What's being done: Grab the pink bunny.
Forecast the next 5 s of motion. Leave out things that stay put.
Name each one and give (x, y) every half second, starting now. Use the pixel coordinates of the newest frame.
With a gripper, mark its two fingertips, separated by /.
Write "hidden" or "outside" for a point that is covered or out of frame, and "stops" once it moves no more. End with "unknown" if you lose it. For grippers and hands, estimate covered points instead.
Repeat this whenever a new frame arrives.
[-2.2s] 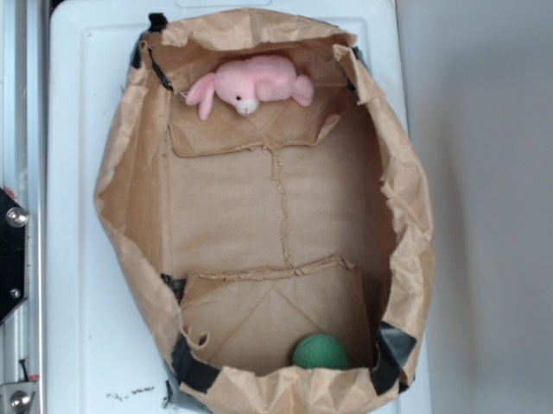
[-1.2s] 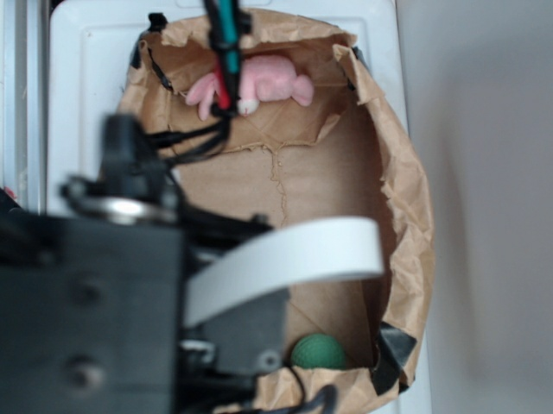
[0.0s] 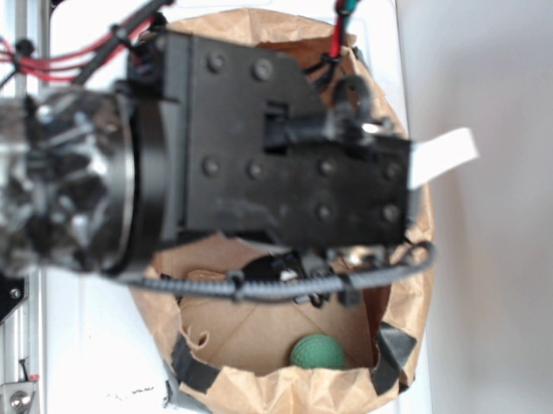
black robot gripper: (289, 274)/(298, 147) (286, 266)/(294, 140) (281, 261)/(289, 137) (268, 244)/(274, 120) (267, 216)/(270, 96) (288, 197)/(291, 86) (286, 190)/(297, 81) (276, 186)/(288, 76) (264, 183)/(272, 71) (252, 181)/(256, 66) (261, 173)/(267, 60)

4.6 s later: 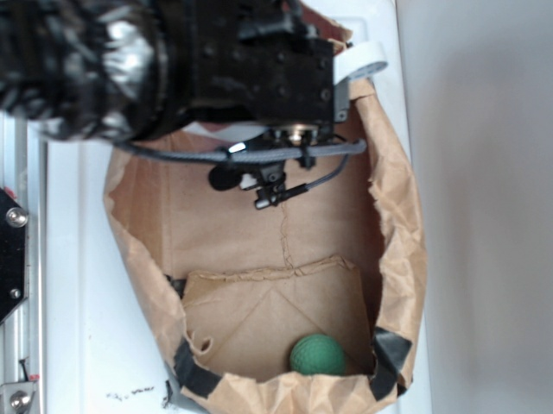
black robot gripper: (250, 180)/(253, 65) (264, 171)/(270, 59) (278, 162)/(287, 53) (279, 149)/(290, 54) (276, 136)/(289, 56) (271, 104)/(277, 73) (270, 100)/(276, 75) (265, 107)/(270, 81) (238, 139)/(243, 111) (215, 168)/(221, 137) (218, 177)/(224, 144)

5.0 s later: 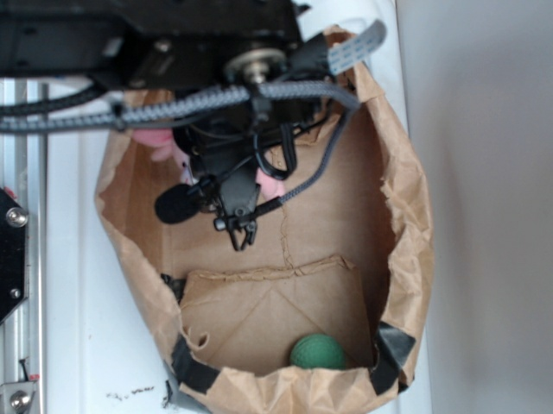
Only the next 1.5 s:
pink plush bunny: (214, 160) (210, 192) (240, 226) (265, 248)
black robot gripper: (218, 177)/(224, 144) (210, 210)/(218, 175) (239, 244)/(247, 207) (263, 267)/(271, 228)

